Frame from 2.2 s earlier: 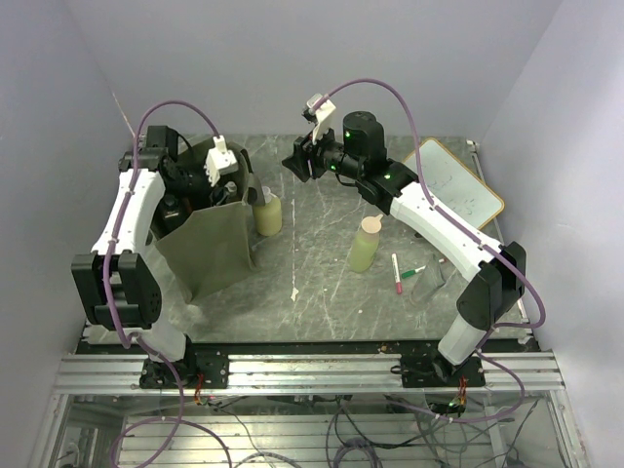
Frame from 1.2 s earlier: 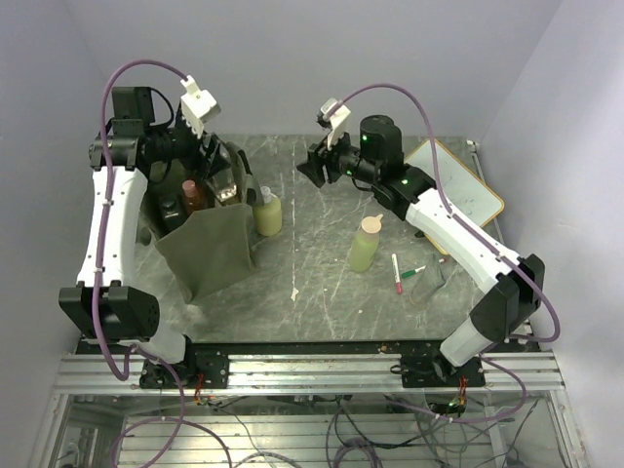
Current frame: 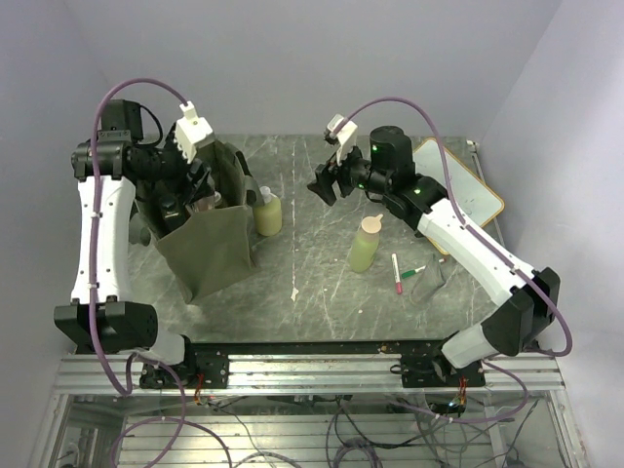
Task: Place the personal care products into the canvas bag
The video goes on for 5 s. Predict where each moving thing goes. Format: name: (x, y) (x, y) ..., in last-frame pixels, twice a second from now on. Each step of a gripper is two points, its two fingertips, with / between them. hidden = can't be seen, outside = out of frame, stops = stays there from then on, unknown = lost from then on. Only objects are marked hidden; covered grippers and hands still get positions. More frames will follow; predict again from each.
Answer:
clear bottle with white cap: (206, 202) (225, 200) (227, 199) (230, 198) (228, 199) (226, 200) (224, 202) (223, 203) (223, 203) (224, 202) hidden
robot's left gripper: (200, 166)/(215, 191) (214, 185)/(224, 208) (223, 194)/(229, 217) (227, 204)/(231, 226) (226, 205)/(229, 228) (225, 205)/(228, 229) (224, 207)/(227, 230) (224, 212)/(227, 236) (225, 212)/(227, 236) (224, 215)/(226, 238) (227, 213)/(231, 235)
robot's right gripper: (309, 185)/(326, 163) (307, 186)/(324, 164) (307, 186)/(324, 165) (306, 186)/(323, 165) (305, 186)/(322, 164) (263, 170)/(280, 152) (238, 171)/(255, 158) (234, 179)/(241, 174) stops

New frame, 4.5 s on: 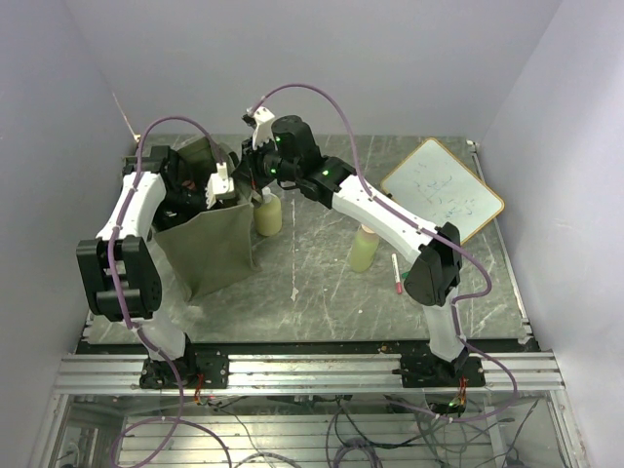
robot's left gripper: (224, 215)/(226, 238) (227, 213)/(232, 235) (231, 213)/(235, 234) (231, 211)/(236, 233) (231, 201)/(238, 226) (230, 184)/(238, 211) (225, 165)/(233, 194) (219, 129)/(236, 150) (263, 135)/(277, 156) (295, 154)/(308, 182) (297, 159)/(309, 186)
robot's right gripper: (233, 176)/(234, 175) (237, 175)/(239, 174) (238, 173)/(243, 169) (242, 167)/(248, 163) (249, 166)/(255, 161) (253, 165)/(259, 160) (255, 163)/(262, 158) (272, 161)/(278, 154) (334, 151)/(344, 142) (362, 168)/(390, 151) (374, 173)/(403, 158)

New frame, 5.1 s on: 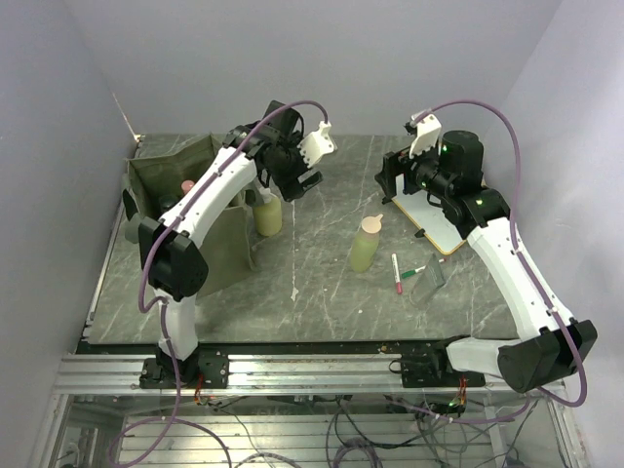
yellow pump bottle: (267, 213) (267, 213) (267, 213) (267, 213) (266, 213) (268, 216) (279, 222) (293, 227) (301, 230) stops
robot's left gripper: (291, 170)/(303, 197) (275, 177)/(287, 204) (267, 181)/(280, 207) (263, 186)/(274, 206) (266, 190)/(273, 202) (278, 200)/(278, 200) (290, 204)/(290, 204) (309, 216)/(309, 216) (315, 208)/(317, 216) (312, 198)/(317, 217) (302, 195)/(309, 222)

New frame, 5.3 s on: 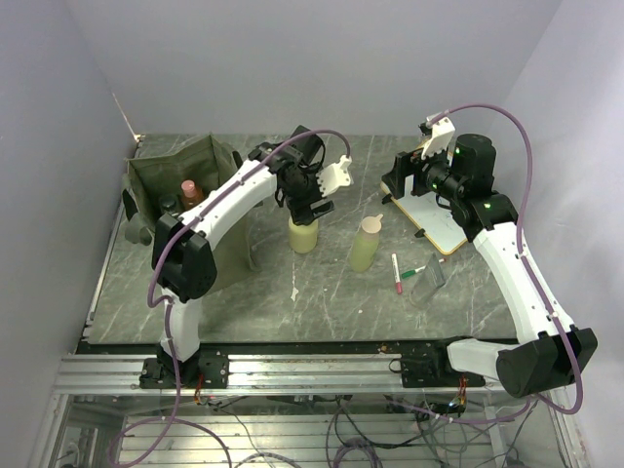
yellow pump bottle: (303, 231) (303, 231) (303, 231) (303, 231) (303, 231) (301, 232) (298, 232) (296, 230) (291, 215) (270, 189) (212, 176)
robot's left gripper: (304, 199)/(310, 224) (305, 204)/(311, 225) (304, 206)/(308, 223) (303, 211)/(306, 221) (303, 214)/(306, 224) (298, 217)/(300, 227) (297, 215)/(299, 225) (296, 214)/(296, 225) (290, 198)/(291, 211) (265, 164)/(268, 178) (200, 139)/(209, 153)
robot's right gripper: (384, 176)/(412, 165) (386, 176)/(414, 165) (386, 176)/(414, 165) (385, 176)/(414, 165) (384, 176)/(411, 165) (375, 169)/(401, 158) (370, 165)/(396, 154) (370, 165)/(396, 153) (368, 165)/(393, 153) (359, 164)/(384, 150) (356, 165)/(381, 150)

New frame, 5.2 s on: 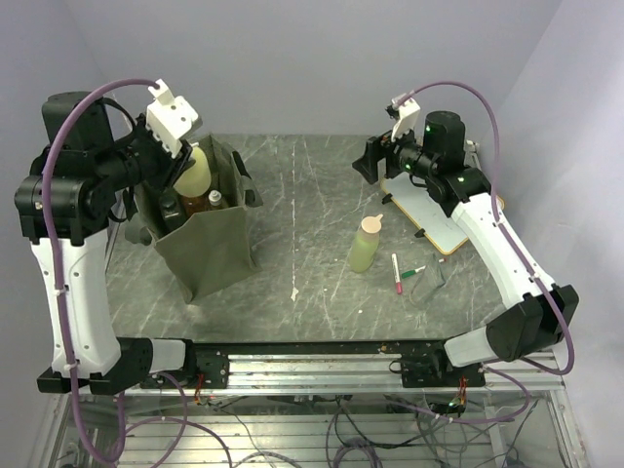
yellow pump bottle: (191, 172) (179, 200) (173, 209) (172, 216) (176, 224) (177, 227) hidden hidden hidden hidden hidden
robot's left gripper: (185, 147)/(195, 159) (172, 179)/(183, 186) (163, 195)/(175, 201) (169, 199)/(180, 204) (176, 214)/(187, 218) (179, 218)/(189, 223) (184, 225)/(193, 229) (186, 224)/(195, 229) (185, 223)/(194, 227) (184, 222)/(193, 226) (180, 215)/(197, 223)
robot's right gripper: (354, 164)/(378, 149) (345, 167)/(368, 152) (344, 167)/(367, 152) (344, 168)/(367, 153) (344, 169)/(367, 153) (344, 169)/(367, 153) (346, 172)/(369, 156) (348, 176)/(372, 159) (349, 177)/(372, 160) (349, 178)/(373, 161) (351, 184)/(376, 164)

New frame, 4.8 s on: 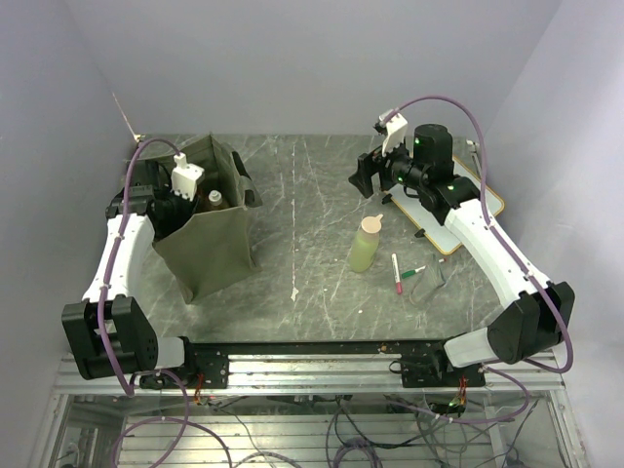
robot's left gripper: (184, 222)/(193, 226) (169, 187)/(197, 201) (173, 141)/(202, 158) (202, 153)/(224, 174) (209, 163)/(228, 185) (221, 184)/(237, 208) (238, 199)/(249, 219) (253, 217)/(254, 221) (262, 215)/(262, 215) (267, 216)/(267, 216) (264, 212)/(268, 225)
robot's right gripper: (350, 178)/(374, 161) (355, 197)/(378, 170) (368, 227)/(376, 192) (362, 245)/(362, 211) (368, 248)/(366, 220) (368, 243)/(369, 225) (363, 242)/(367, 227) stops

